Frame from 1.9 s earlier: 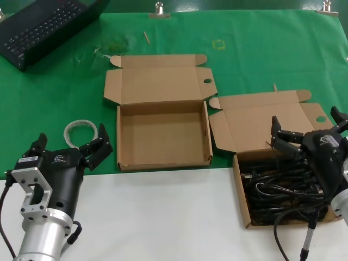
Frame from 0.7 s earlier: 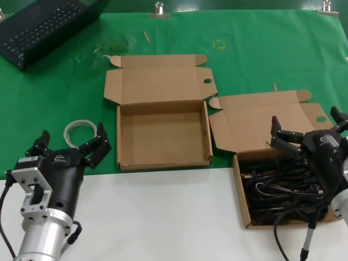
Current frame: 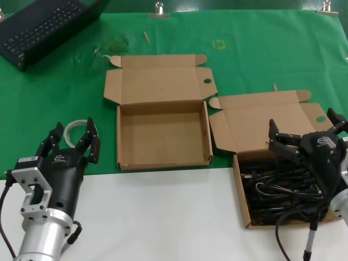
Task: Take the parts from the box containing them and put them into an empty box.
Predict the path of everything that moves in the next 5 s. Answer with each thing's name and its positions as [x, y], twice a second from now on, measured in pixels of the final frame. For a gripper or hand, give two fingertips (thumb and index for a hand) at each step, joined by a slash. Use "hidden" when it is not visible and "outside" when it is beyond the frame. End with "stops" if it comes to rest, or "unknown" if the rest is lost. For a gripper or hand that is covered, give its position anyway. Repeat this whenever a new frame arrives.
bundled black power cord: [289, 192] [289, 192] [289, 192] [289, 192] [289, 192] [289, 192] [289, 192] [289, 192] [289, 192] [286, 185] [284, 183]
robot's left gripper: [58, 125]/[89, 121] [68, 122]/[80, 120] [72, 121]/[77, 120] stops
robot's right gripper: [272, 122]/[328, 111] [264, 125]/[314, 98] [265, 136]/[297, 88] [281, 175]/[279, 117] [310, 205]/[288, 151] [294, 206]/[272, 155] [288, 217]/[265, 167] [288, 222]/[266, 173] [281, 207]/[264, 166] [270, 192]/[261, 169] [267, 185]/[262, 172]

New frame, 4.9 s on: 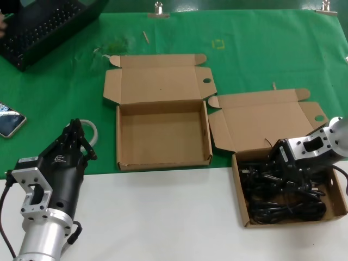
bundled black power cord: [284, 183] [287, 182] [288, 182] [280, 171] [271, 160] [234, 142] [186, 133] [165, 133] [163, 137] [164, 141] [165, 145]
hand on the left: [2, 36]/[6, 26] [7, 34]/[18, 25] [9, 35]/[18, 24] [9, 35]/[18, 24] [9, 34]/[18, 25] outside outside outside outside outside outside
hand on the right: outside [111, 14]/[127, 12] [103, 17]/[123, 21] [102, 18]/[124, 21] [101, 19]/[124, 21] outside outside outside outside outside outside
robot's right gripper: [266, 186]/[261, 172] [271, 184]/[267, 176] [274, 182]/[271, 176] [274, 177]/[272, 171] [260, 159]/[258, 153] [222, 140]/[220, 134] [172, 132]/[170, 126] [148, 134]/[146, 128] [153, 142]/[151, 137] [154, 145]/[152, 140] [152, 148]/[149, 141]

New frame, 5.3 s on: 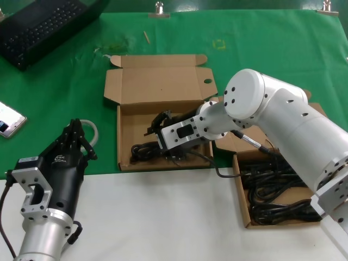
robot's left gripper: [72, 121]/[76, 120] [72, 121]/[76, 120] [72, 121]/[76, 120] [71, 121]/[77, 120] [66, 123]/[82, 120] [53, 128]/[93, 122] [47, 131]/[98, 123] [44, 134]/[101, 125] stops
robot's right gripper: [154, 151]/[149, 138] [162, 149]/[153, 123] [179, 148]/[166, 105] [182, 150]/[168, 101] [163, 149]/[160, 97] [154, 138]/[171, 87] [170, 124]/[205, 81] [209, 115]/[257, 86] [261, 116]/[317, 104] [269, 116]/[325, 107] [269, 116]/[325, 107]

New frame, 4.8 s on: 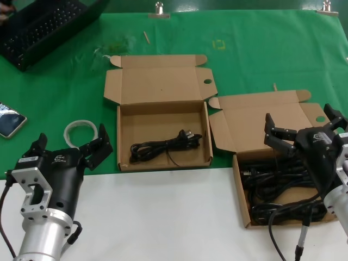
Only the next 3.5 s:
hand on the left: [1, 24]/[7, 18] [12, 33]/[20, 22] [12, 34]/[19, 23] [10, 32]/[21, 22] [11, 32]/[23, 23] [12, 33]/[24, 23] [13, 33]/[26, 23] [13, 33]/[23, 23]
hand on the right: outside [107, 3]/[115, 5] [105, 21]/[120, 23] [103, 17]/[119, 23] stops

